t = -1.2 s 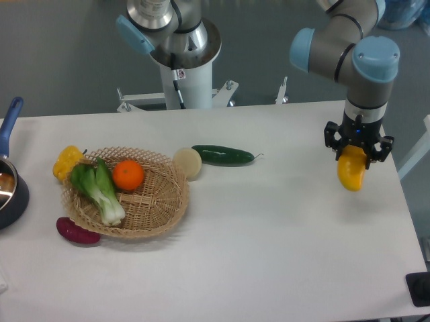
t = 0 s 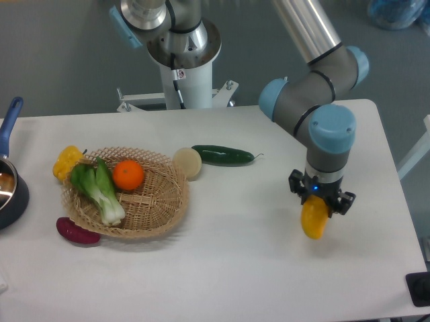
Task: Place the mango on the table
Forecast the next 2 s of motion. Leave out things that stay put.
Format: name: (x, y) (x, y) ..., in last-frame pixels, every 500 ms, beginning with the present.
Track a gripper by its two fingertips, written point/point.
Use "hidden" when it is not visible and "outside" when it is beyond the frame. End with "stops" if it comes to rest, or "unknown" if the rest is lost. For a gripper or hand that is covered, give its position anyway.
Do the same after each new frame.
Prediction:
yellow mango: (314, 215) (297, 227) (292, 231) stops
gripper: (325, 212)/(311, 206) (305, 219)/(281, 210) (314, 220)/(280, 207) (364, 188)/(325, 178) (386, 173)/(347, 162)

